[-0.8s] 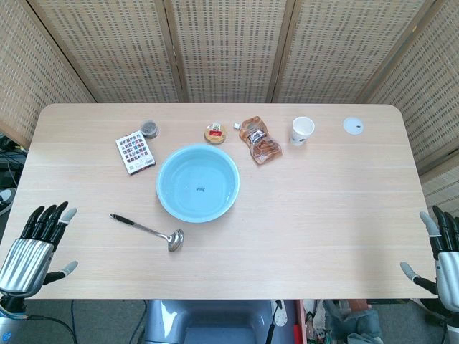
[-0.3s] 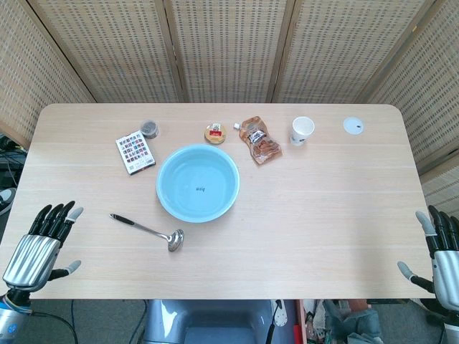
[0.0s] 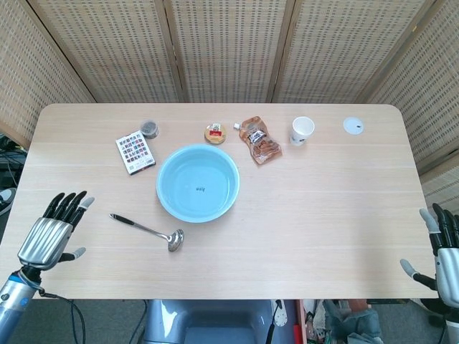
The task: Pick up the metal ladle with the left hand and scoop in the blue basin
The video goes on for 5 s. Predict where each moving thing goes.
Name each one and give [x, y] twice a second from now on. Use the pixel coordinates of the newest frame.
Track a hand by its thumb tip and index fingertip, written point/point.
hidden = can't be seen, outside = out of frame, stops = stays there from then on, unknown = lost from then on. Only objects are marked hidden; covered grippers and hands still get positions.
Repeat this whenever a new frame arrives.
metal ladle with black handle: [150, 231] [150, 231] [150, 231] [150, 231] [150, 231] [150, 231] [150, 231] [152, 230] [160, 224] [168, 203] [172, 173]
left robot hand: [85, 249]/[93, 199] [98, 224]/[117, 181] [116, 228]/[128, 209] [118, 224]/[125, 211] [121, 225]/[129, 213] [124, 225]/[131, 215] [124, 224]/[131, 215] [124, 221]/[130, 213] [131, 213]/[135, 206] [137, 192]/[142, 183] [140, 167]/[145, 156]
right robot hand: [402, 261]/[422, 209] [400, 254]/[418, 204] [403, 254]/[422, 204] [404, 253]/[423, 203] [405, 253]/[424, 203] [405, 254]/[425, 204] [405, 254]/[425, 204] [405, 255]/[425, 204] [406, 255]/[426, 204] [409, 254]/[431, 203] [415, 252]/[438, 202]

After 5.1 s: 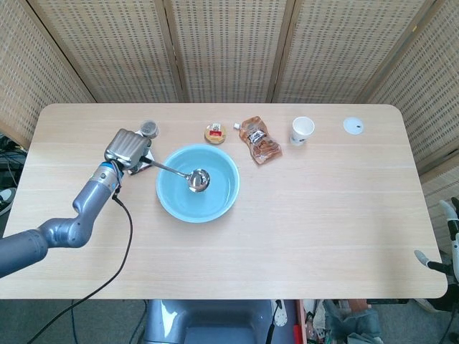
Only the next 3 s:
metal ladle with black handle: [172, 171] [181, 176] [190, 183] [189, 183] [191, 177] [181, 171] [182, 175]
left robot hand: [140, 165]/[146, 155] [154, 167]/[158, 158] [167, 173]/[171, 164] [168, 174]/[172, 165] [164, 170]/[169, 161] [152, 166]/[156, 157] [151, 168]/[154, 159]
right robot hand: [416, 252]/[440, 201] [419, 250]/[445, 201] [423, 249]/[451, 200] stops

